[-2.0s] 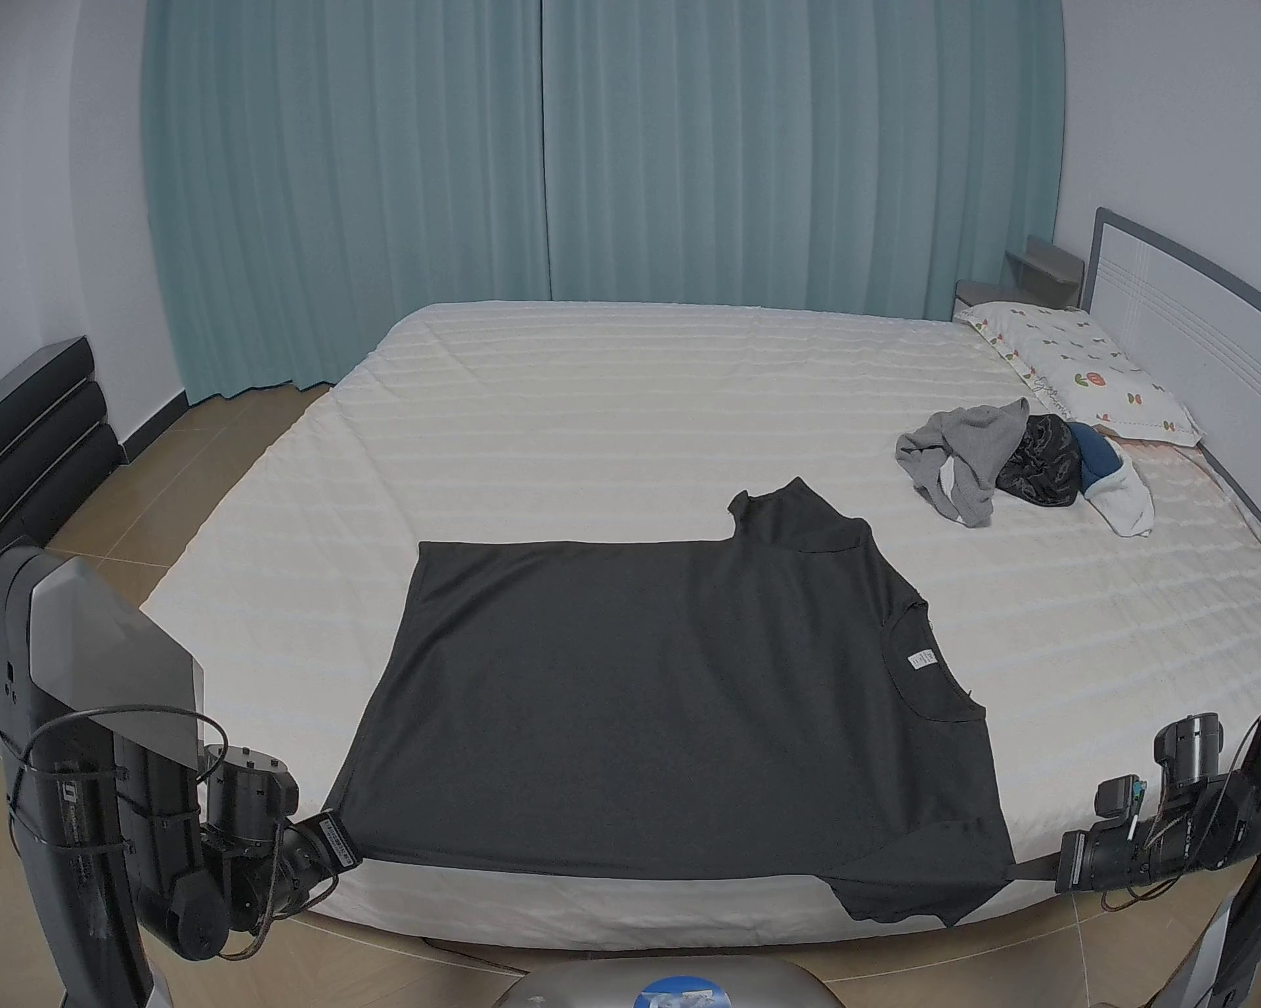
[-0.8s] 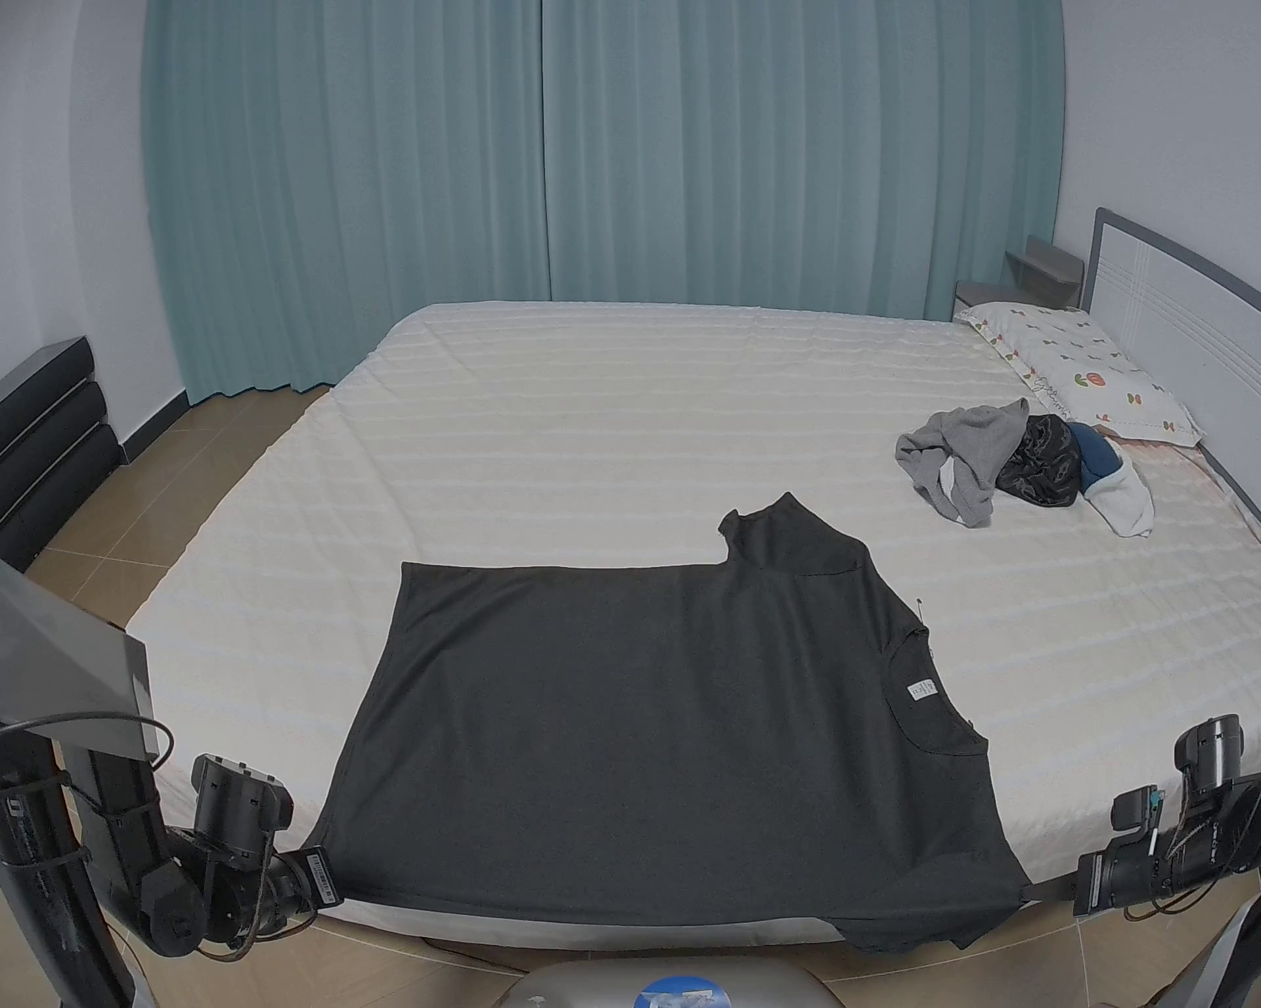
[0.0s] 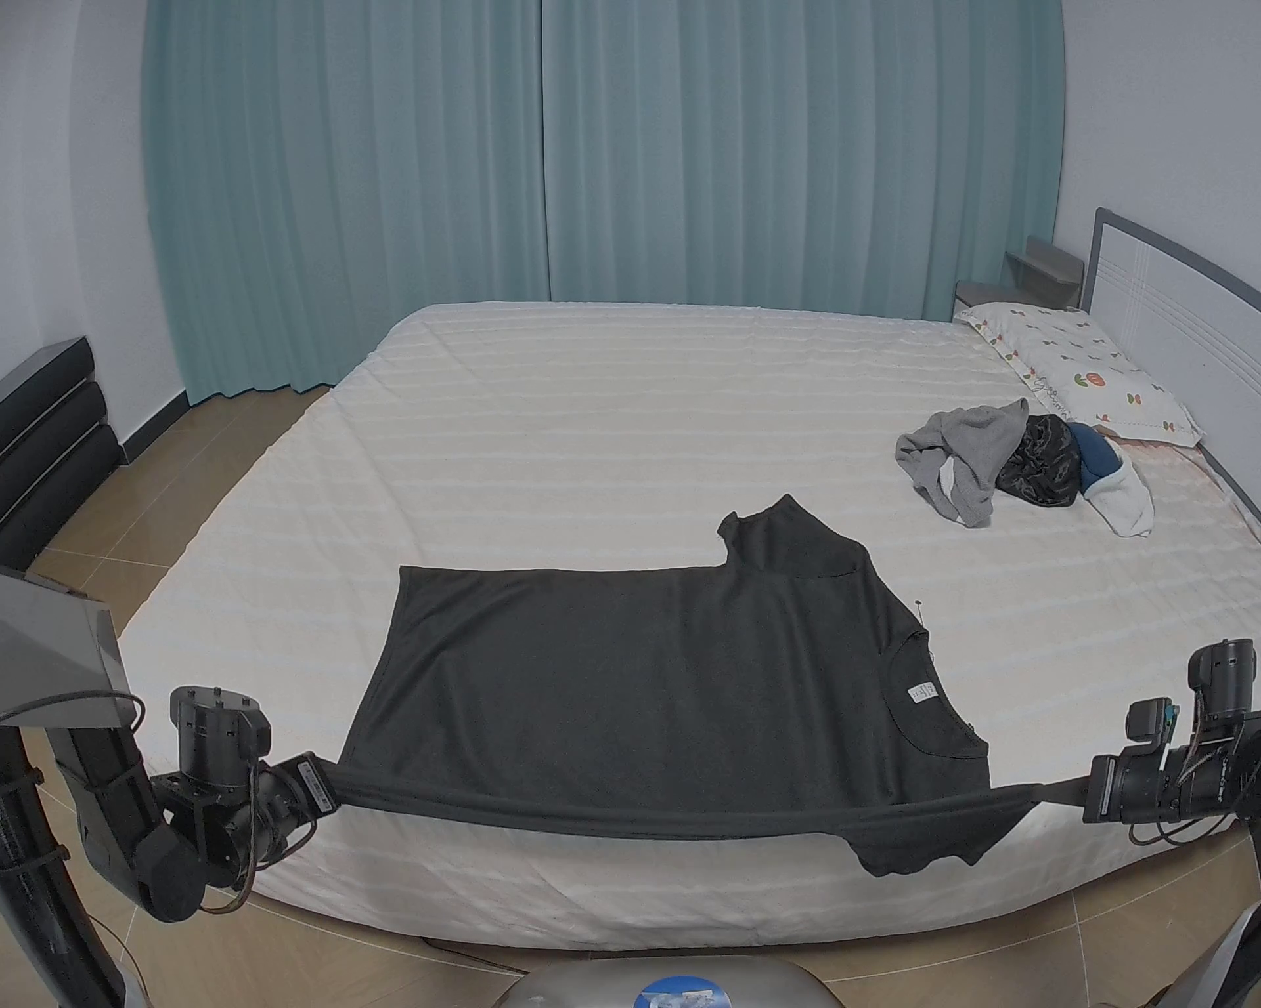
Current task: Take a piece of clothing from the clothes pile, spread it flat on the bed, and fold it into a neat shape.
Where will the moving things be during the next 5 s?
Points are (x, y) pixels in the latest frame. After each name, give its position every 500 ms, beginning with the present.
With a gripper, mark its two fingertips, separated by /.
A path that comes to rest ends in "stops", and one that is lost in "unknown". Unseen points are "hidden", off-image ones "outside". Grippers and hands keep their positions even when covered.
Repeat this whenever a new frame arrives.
black T-shirt: (682, 697) (680, 685) (680, 685) (679, 687) (678, 687) (677, 687) (676, 687) (676, 692) (676, 706) (668, 711) (659, 713)
robot's left gripper: (301, 780)/(306, 778) (301, 734)/(307, 732) (312, 697)/(318, 694) (324, 707)/(330, 705) (326, 704)/(332, 702) (352, 699)/(357, 696) (346, 710)/(397, 680) (319, 703)/(380, 643) (327, 711)/(383, 647) (328, 722)/(384, 656) (337, 755)/(407, 699)
robot's right gripper: (1037, 792)/(1039, 792) (1030, 743)/(1033, 744) (1015, 731)/(1018, 731) (1003, 700)/(1006, 701) (997, 698)/(1000, 699) (972, 692)/(975, 694) (930, 681)/(972, 707) (948, 672)/(990, 716) (951, 680)/(986, 726) (948, 689)/(984, 735) (946, 692)/(982, 738)

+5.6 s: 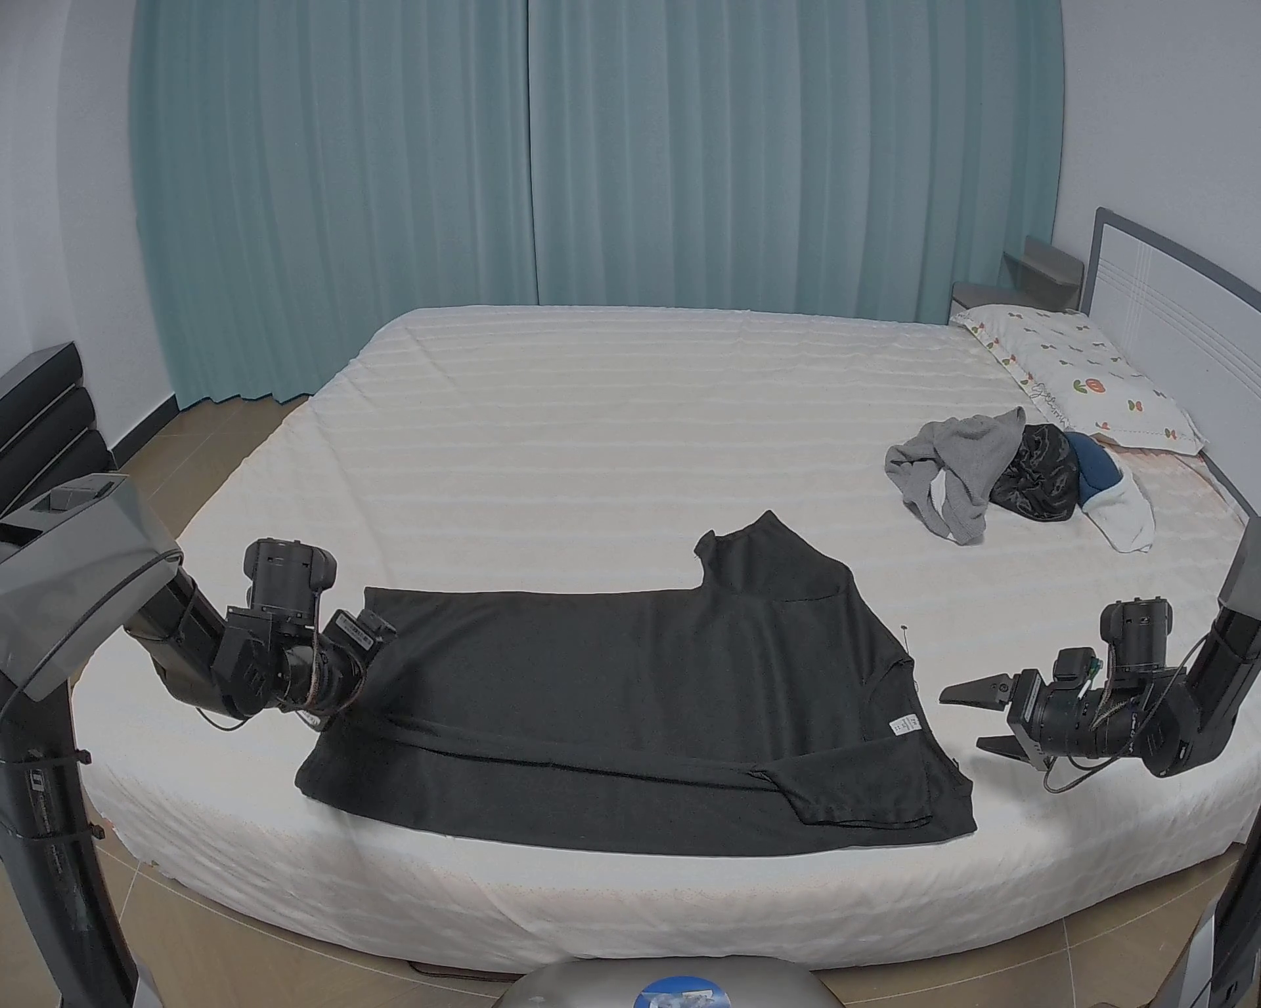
robot's left gripper: (343, 708)/(389, 637) (321, 675)/(354, 600) (344, 705)/(365, 685) (343, 701)/(347, 698) (332, 690)/(334, 687) (333, 689)/(335, 685) (331, 693)/(334, 690) (318, 699)/(320, 696) (295, 715)/(298, 712) (281, 751)/(285, 748) (257, 774)/(261, 771)
robot's right gripper: (943, 694)/(979, 739) (941, 695)/(978, 739) (939, 699)/(975, 743) (937, 692)/(974, 735) (901, 691)/(944, 727) (871, 705)/(917, 735) (900, 738)/(903, 739) (924, 705)/(926, 707) (955, 711)/(957, 712) (974, 735)/(975, 736) (977, 747)/(979, 749)

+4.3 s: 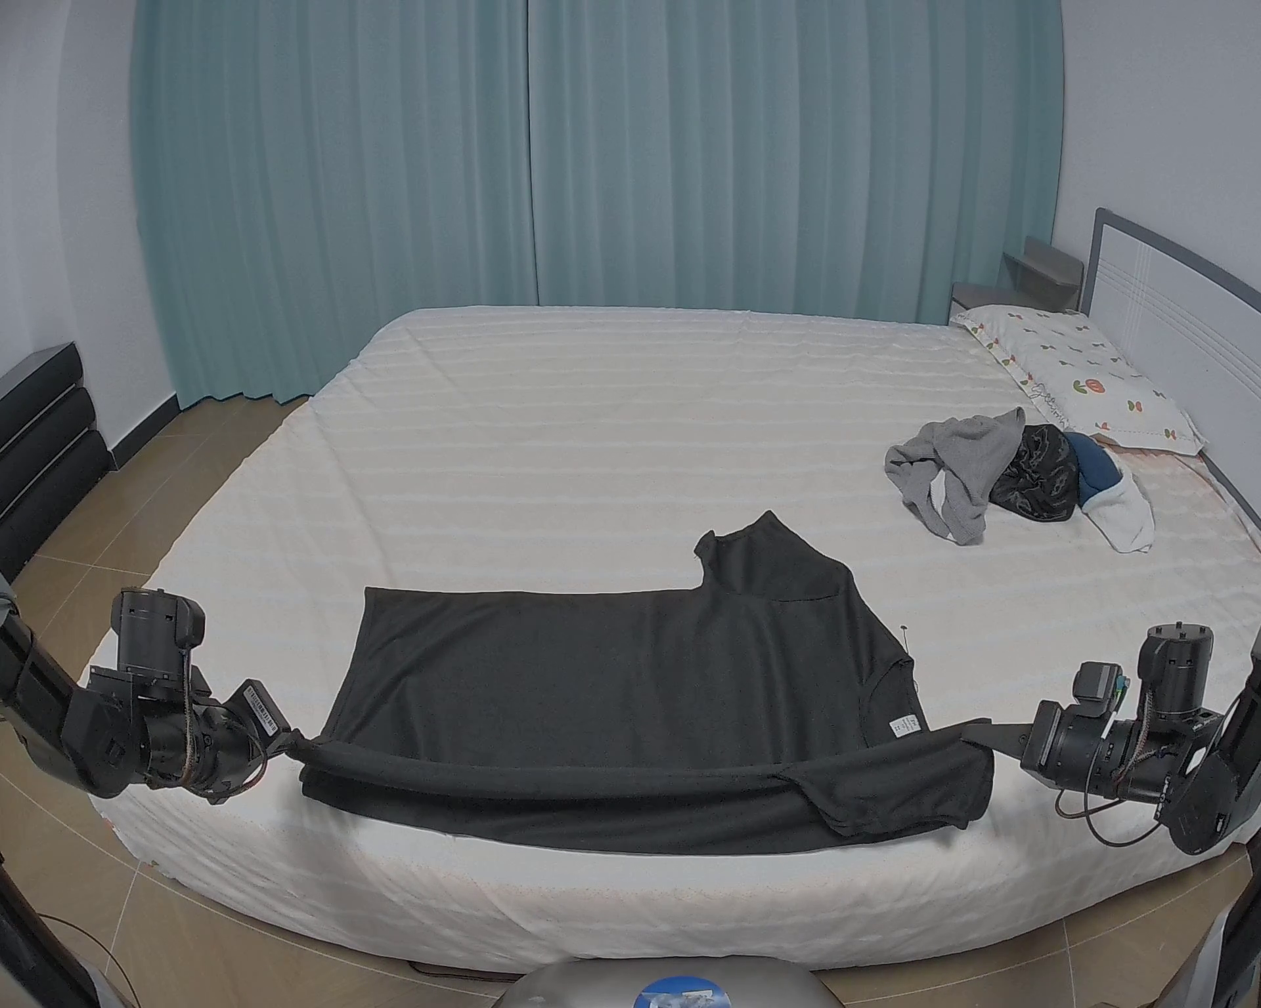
black T-shirt: (652, 717) (652, 717) (650, 723) (650, 726) (647, 725) (646, 725) (646, 726) (646, 728) (646, 755) (652, 766) (666, 770)
robot's left gripper: (286, 747)/(289, 744) (265, 769)/(268, 766) (257, 782)/(260, 779) (263, 779)/(267, 776) (292, 748)/(296, 745) (317, 742)/(321, 740) (302, 761)/(356, 715) (278, 740)/(331, 679) (275, 731)/(323, 665) (277, 722)/(321, 653) (308, 672)/(349, 601)
robot's right gripper: (967, 728)/(970, 729) (979, 743)/(981, 744) (979, 762)/(981, 763) (975, 770)/(977, 771) (946, 741)/(948, 742) (923, 739)/(925, 740) (901, 719)/(937, 744) (926, 680)/(956, 724) stops

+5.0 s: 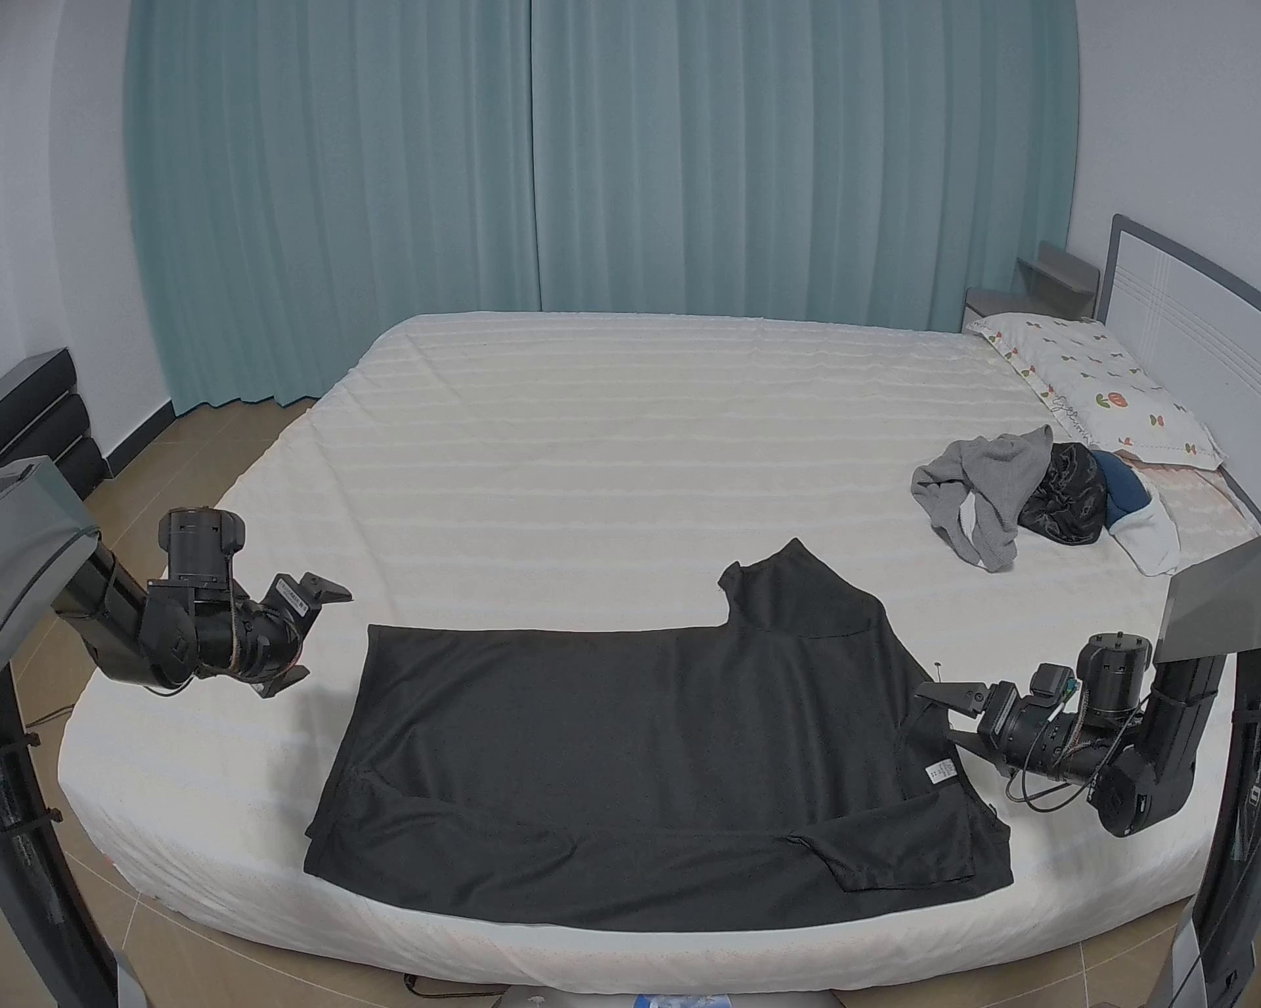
robot's left gripper: (308, 672)/(349, 601) (351, 642)/(403, 594) (363, 643)/(405, 606) (373, 618)/(375, 615) (361, 604)/(363, 601) (360, 610)/(363, 607) (360, 613)/(363, 610) (356, 610)/(359, 607) (349, 598)/(351, 595) (342, 586)/(345, 583) (342, 587)/(345, 584)
robot's right gripper: (922, 687)/(952, 731) (920, 691)/(950, 735) (917, 696)/(947, 739) (917, 696)/(948, 739) (896, 661)/(931, 701) (868, 562)/(912, 606) (839, 571)/(889, 608) (868, 591)/(871, 593) (888, 563)/(890, 565) (902, 561)/(905, 563) (909, 558)/(911, 561)

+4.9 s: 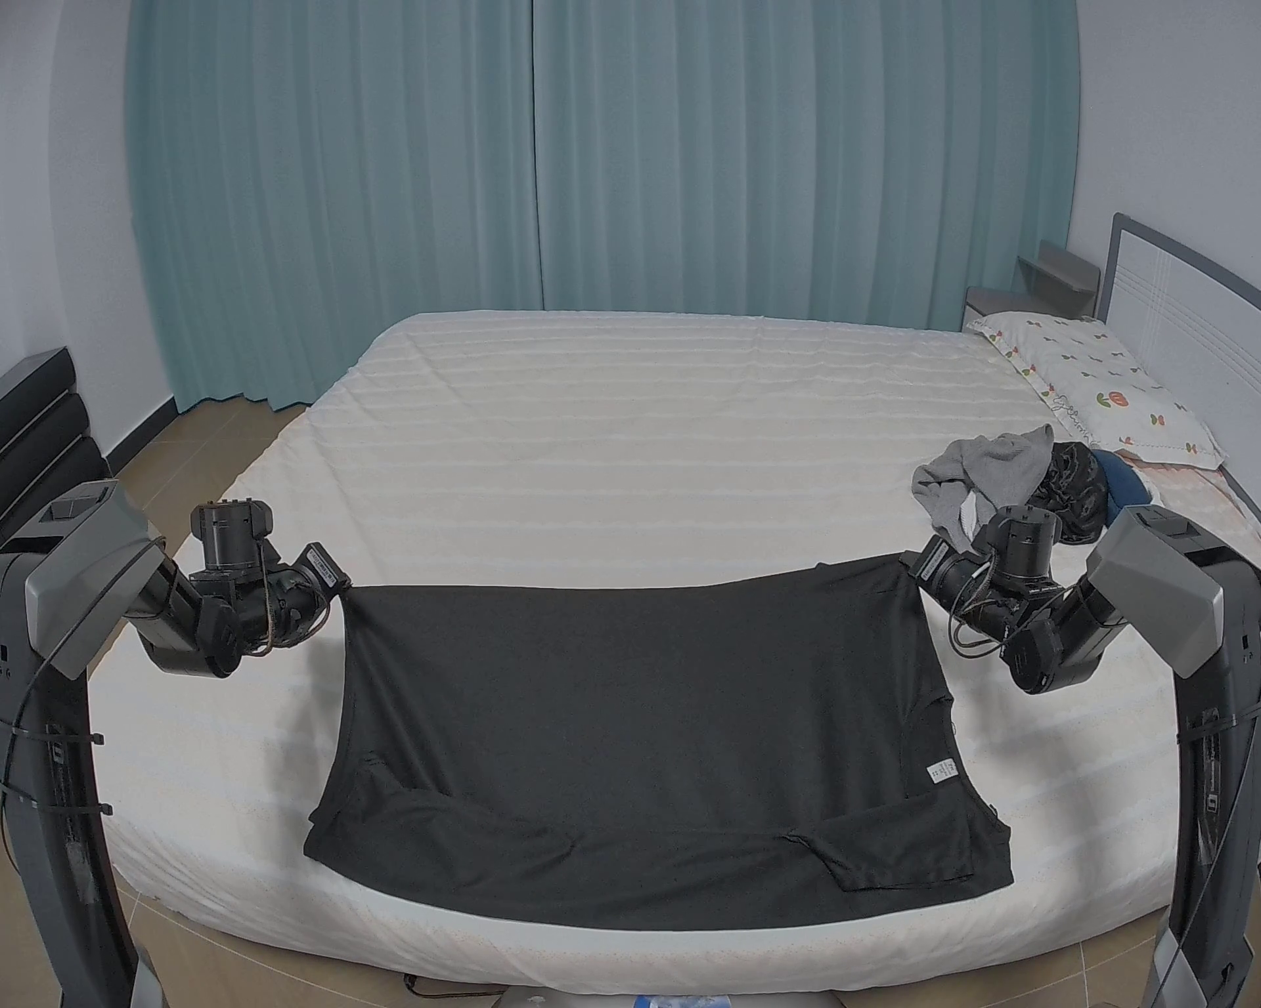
black T-shirt: (660, 744) (660, 750) (659, 746) (659, 749) (663, 768) (666, 793) (667, 798) (668, 804) stops
robot's left gripper: (342, 586)/(345, 583) (338, 593)/(341, 590) (335, 580)/(338, 577) (345, 575)/(347, 572) (337, 621)/(340, 618) (320, 687)/(324, 685) (325, 747)/(329, 746) (326, 756)/(329, 755) (321, 761)/(325, 760) (298, 784)/(359, 766) (292, 748)/(352, 707)
robot's right gripper: (909, 554)/(912, 556) (921, 579)/(924, 581) (935, 573)/(937, 575) (925, 571)/(927, 574) (935, 606)/(937, 609) (947, 678)/(949, 680) (943, 743)/(945, 744) (949, 744)/(951, 745) (957, 744)/(959, 745) (948, 756)/(956, 760) (946, 673)/(986, 712)

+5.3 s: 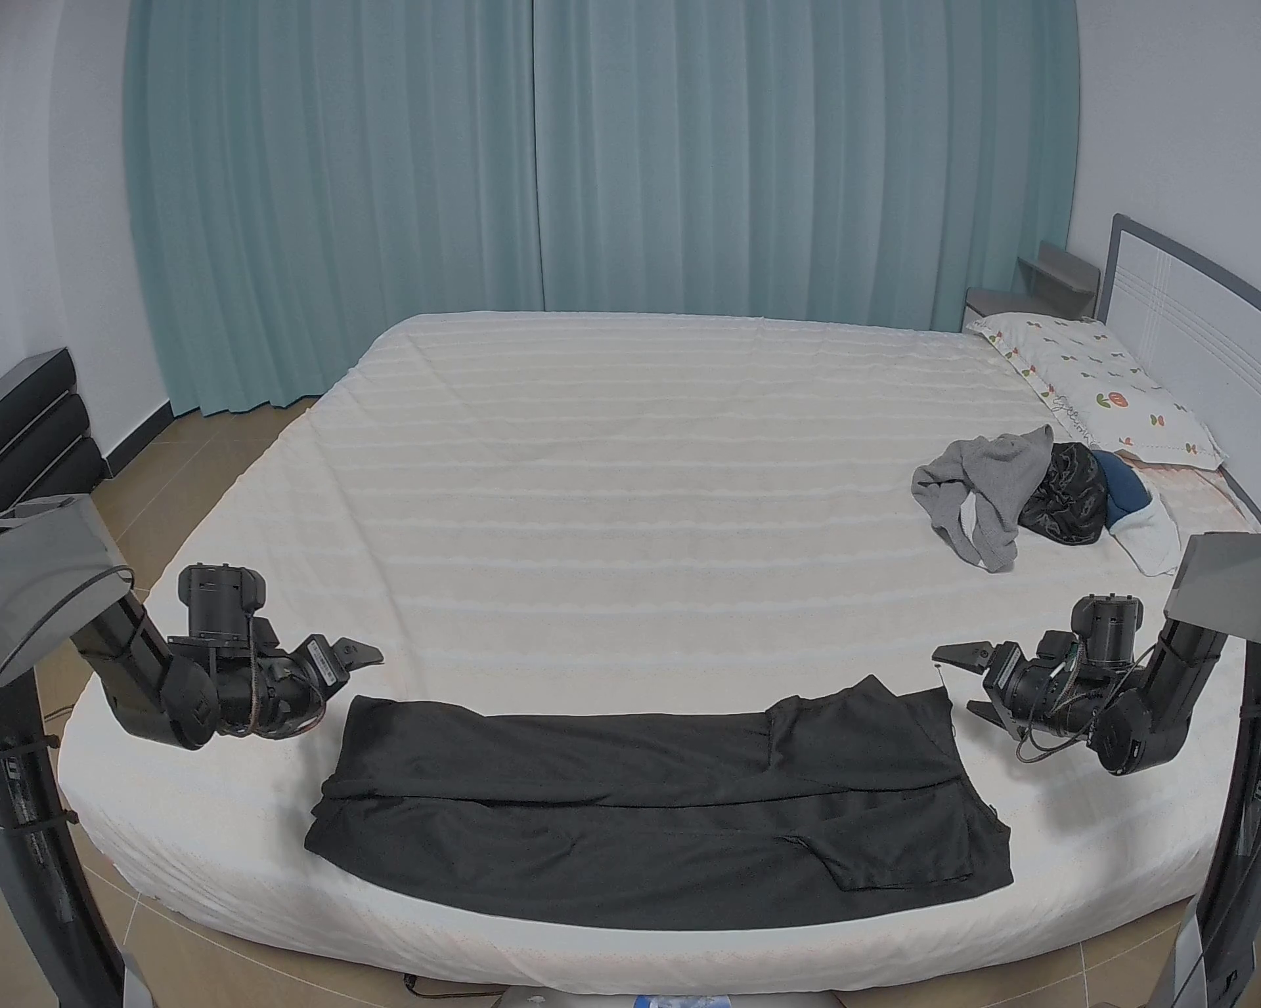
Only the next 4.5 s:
robot's left gripper: (323, 709)/(379, 661) (358, 702)/(368, 694) (346, 683)/(349, 680) (346, 686)/(349, 683) (346, 688)/(349, 685) (334, 700)/(362, 671) (315, 752)/(365, 694) (323, 775)/(377, 720) (334, 747)/(337, 745) (331, 731)/(334, 728)
robot's right gripper: (939, 651)/(971, 701) (931, 662)/(963, 711) (928, 660)/(960, 709) (928, 682)/(948, 707) (947, 682)/(950, 686) (932, 661)/(964, 703) (944, 653)/(974, 707) (946, 656)/(976, 710) (947, 656)/(977, 710) (936, 658)/(969, 714)

